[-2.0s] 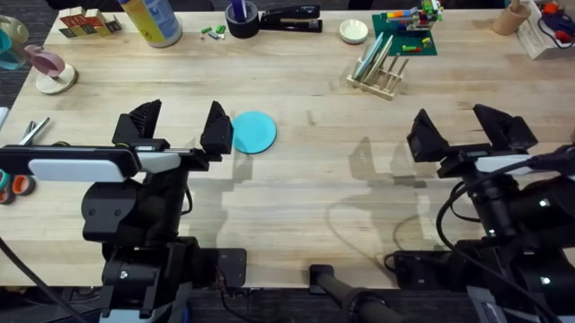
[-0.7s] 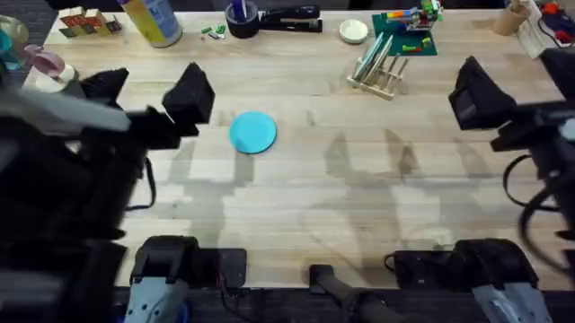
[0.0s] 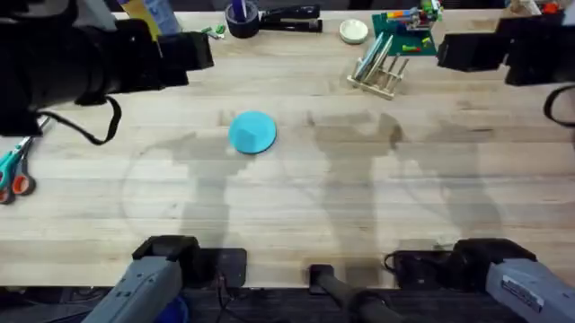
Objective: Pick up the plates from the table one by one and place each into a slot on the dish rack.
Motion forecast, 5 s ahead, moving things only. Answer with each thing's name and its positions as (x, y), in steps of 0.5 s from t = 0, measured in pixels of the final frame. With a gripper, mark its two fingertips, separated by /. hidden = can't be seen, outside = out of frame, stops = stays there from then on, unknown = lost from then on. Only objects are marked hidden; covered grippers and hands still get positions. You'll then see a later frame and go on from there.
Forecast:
robot's left gripper: (132, 59)/(192, 51) (140, 64)/(198, 57) (177, 60)/(178, 60) (198, 78)/(198, 78) (222, 91)/(222, 91) (233, 111)/(233, 111) (238, 121)/(238, 121) (239, 129)/(239, 129) stops
robot's right gripper: (446, 50)/(502, 47) (437, 54)/(490, 52) (437, 54)/(490, 52) (437, 54)/(490, 52) (437, 54)/(490, 53) (437, 54)/(490, 53) (437, 54)/(490, 53) (437, 54)/(490, 53) (433, 57)/(486, 55) (379, 65)/(426, 57) (318, 65)/(354, 65)

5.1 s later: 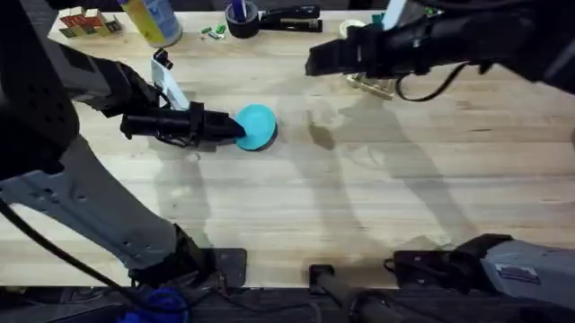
turquoise plate: (253, 127) (253, 127) (253, 127) (253, 127) (251, 127) (253, 123) (266, 108) (301, 83) (343, 72) (370, 58) (392, 46)
robot's left gripper: (242, 130)/(242, 130) (242, 130)/(242, 130) (242, 130)/(242, 130) (242, 130)/(242, 130) (242, 130)/(242, 130) (242, 131)/(242, 131) (237, 126)/(237, 126) (221, 95)/(221, 95) (212, 90)/(212, 90) (215, 73)/(222, 74) (194, 72)/(242, 75)
robot's right gripper: (311, 70)/(345, 70) (280, 92)/(310, 91) (263, 106)/(291, 104) (249, 122)/(275, 122) (255, 125)/(265, 125) (263, 124)/(263, 124) (278, 105)/(278, 105) (316, 83)/(316, 83) (357, 69)/(357, 69) (386, 49)/(386, 49) (405, 44)/(405, 44)

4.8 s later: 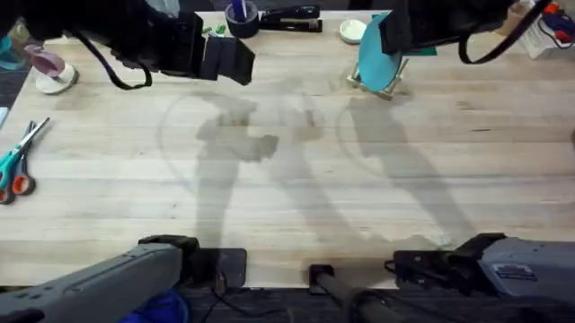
turquoise plate: (380, 52) (409, 38) (431, 1) (434, 17) (429, 28) (419, 36) (404, 50) (395, 57) (389, 63) stops
robot's right gripper: (396, 48)/(396, 48) (424, 33)/(425, 33) outside (456, 7)/(456, 7) (449, 14)/(449, 14) (437, 21)/(437, 21) (417, 40)/(417, 40) (408, 44)/(408, 44) (400, 52)/(400, 52) stops

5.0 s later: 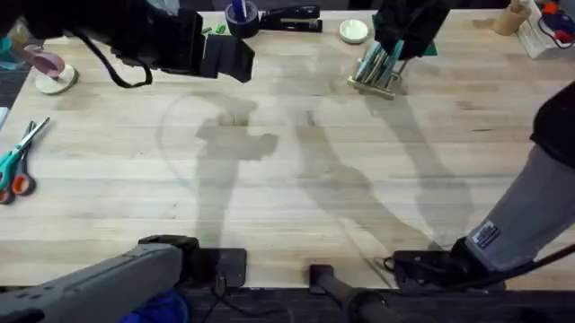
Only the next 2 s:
robot's right gripper: (396, 52)/(403, 54) (397, 53)/(404, 55) (398, 21)/(444, 33) (401, 42)/(459, 41) (420, 50)/(484, 52)

